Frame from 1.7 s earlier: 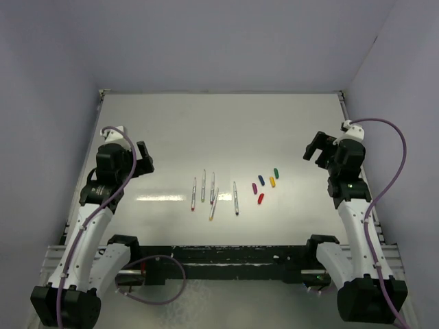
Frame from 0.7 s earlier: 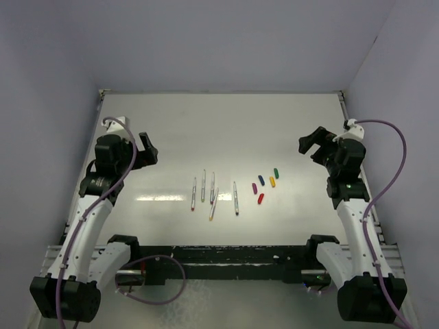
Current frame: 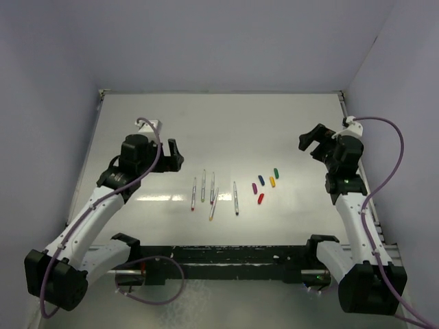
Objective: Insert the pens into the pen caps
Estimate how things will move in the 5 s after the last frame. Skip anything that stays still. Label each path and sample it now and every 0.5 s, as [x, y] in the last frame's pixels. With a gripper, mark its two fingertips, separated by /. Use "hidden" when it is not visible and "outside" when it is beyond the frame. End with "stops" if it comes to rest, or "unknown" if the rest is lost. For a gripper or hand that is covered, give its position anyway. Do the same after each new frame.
robot's left gripper: [160, 158]/[182, 158] [169, 172]/[190, 171] [176, 185]/[198, 186] [181, 189]/[192, 190] [183, 193]/[194, 194] [188, 195]/[199, 196] [188, 194]/[198, 195] [187, 197]/[194, 198] [187, 197]/[193, 198] [191, 196]/[192, 196] [191, 196]/[192, 196]
robot's right gripper: [302, 135]/[322, 144] [306, 133]/[327, 143] [305, 140]/[323, 148] [306, 141]/[323, 148] [307, 145]/[323, 152] [307, 155]/[323, 161] [306, 155]/[322, 161] [305, 154]/[321, 160] stops

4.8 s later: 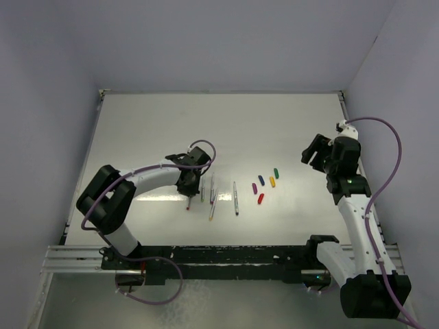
white pen with red end: [191, 193] [189, 192] [188, 191] [187, 188] [190, 184] [192, 181] stops
robot's left gripper: [191, 196]/[192, 196] [191, 196]/[192, 196] [187, 198]/[187, 198] [187, 188]/[188, 189] [191, 185]/[191, 185] [194, 182]/[194, 182] stops
robot's right gripper: [304, 152]/[320, 157] [303, 157]/[314, 160] [278, 176]/[288, 177] [266, 191]/[275, 192] [259, 195]/[266, 195] [258, 194]/[266, 195] [259, 194]/[266, 195] [259, 196]/[265, 196] [259, 197]/[264, 197] stops

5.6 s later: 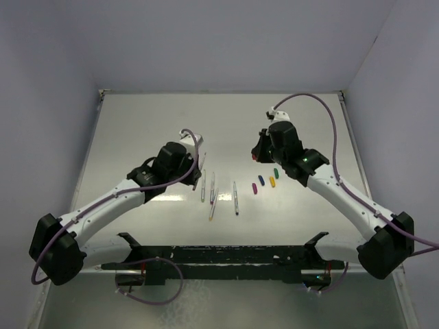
white pen with red end: [200, 171] [223, 158] [227, 152] [229, 147] [229, 146] [227, 144] [226, 142] [222, 140] [218, 139] [215, 140] [207, 136]
red pen cap: [254, 156] [242, 122] [237, 119] [234, 120] [232, 122] [229, 125] [227, 126] [223, 125] [217, 125] [213, 124] [204, 121]
robot's left gripper: [201, 174]/[201, 174] [224, 160]/[224, 161] [229, 154]/[229, 154] [230, 151]/[231, 151] [230, 150]/[230, 150] [228, 147]/[229, 148] [227, 144]/[228, 144] [220, 139]/[221, 139] [218, 139]/[219, 140] [217, 140]/[217, 140] [208, 138]/[208, 138]
robot's right gripper: [254, 151]/[254, 151] [242, 118]/[242, 118] [238, 111]/[238, 111] [233, 117]/[233, 117] [233, 117]/[233, 117] [228, 124]/[228, 124] [226, 125]/[226, 125] [222, 124]/[222, 124] [215, 125]/[215, 125] [213, 124]/[213, 124] [209, 135]/[216, 131]

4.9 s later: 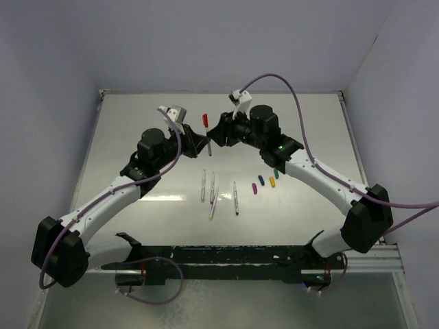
white pen with red end: [208, 136] [200, 141] [192, 154] [184, 156] stops
red pen cap: [205, 121] [199, 126] [193, 141] hidden hidden hidden hidden [185, 145] stops
robot's left gripper: [209, 138]/[209, 138] [200, 143]/[201, 143] [193, 154]/[193, 154] [185, 155]/[186, 155] [183, 157]/[188, 157] [179, 153]/[189, 153] [191, 163]/[201, 165] [193, 183]/[204, 185] [196, 186]/[207, 189] [195, 187]/[206, 189] [195, 187]/[202, 189]
robot's right gripper: [207, 133]/[214, 130] [222, 129]/[232, 125] [238, 135]/[253, 133] [249, 134]/[265, 133] [249, 136]/[265, 135] [250, 136]/[265, 135] [272, 137]/[284, 140] [274, 145]/[285, 147] [275, 146]/[284, 149] stops

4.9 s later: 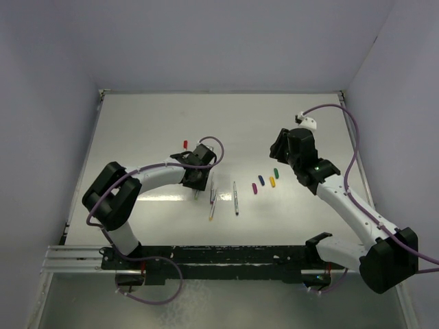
white pen with green end: [200, 184] [199, 184] [199, 183] [201, 177] [216, 166] [227, 165] [228, 163] [227, 163] [224, 160] [220, 160] [212, 166]
green pen cap: [276, 173] [276, 173] [276, 173] [276, 173] [276, 173] [276, 173] [276, 173] [276, 173] [276, 173] [276, 171] [277, 156]
robot's left gripper: [195, 187]/[202, 189] [199, 188]/[199, 188] [199, 187]/[199, 187] [201, 178]/[201, 178] [217, 170]/[217, 170] [228, 169]/[228, 169] [228, 168]/[228, 168] [227, 167]/[227, 167] [222, 164]/[222, 164] [221, 164]/[221, 164] [211, 171]/[211, 171]
robot's right gripper: [272, 147]/[282, 149] [272, 146]/[282, 148] [275, 147]/[285, 150] [284, 152]/[294, 156] [281, 163]/[287, 164] [275, 166]/[284, 168] [273, 170]/[282, 171] [273, 170]/[280, 171] [274, 172]/[281, 173] [277, 173]/[277, 173] [278, 161]/[278, 161]

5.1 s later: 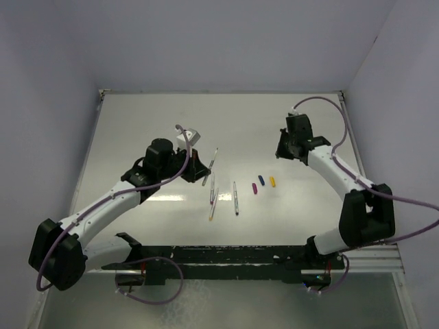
white pen with green end: [211, 167] [222, 156] [230, 143] [232, 144] [234, 142] [233, 142] [233, 139] [232, 138] [229, 137] [222, 136] [205, 114]
green pen cap: [277, 154] [277, 113] [262, 108] [248, 110] [240, 116] [238, 119] [235, 123] [233, 121] [229, 121] [222, 121] [203, 98]
robot's left gripper: [210, 171]/[210, 171] [222, 161]/[222, 161] [230, 149]/[230, 149] [233, 150]/[233, 150] [233, 148]/[233, 148] [233, 148]/[233, 148] [233, 144]/[233, 144] [233, 141]/[233, 141] [230, 140]/[230, 140] [223, 138]/[223, 138] [207, 119]/[207, 119]
robot's right gripper: [278, 153]/[278, 153] [277, 114]/[277, 114] [261, 107]/[261, 107] [245, 111]/[245, 111] [240, 115]/[240, 115] [237, 119]/[237, 119] [234, 124]/[234, 124] [232, 124]/[232, 124] [228, 125]/[228, 125] [221, 125]/[221, 125] [215, 124]/[220, 122]

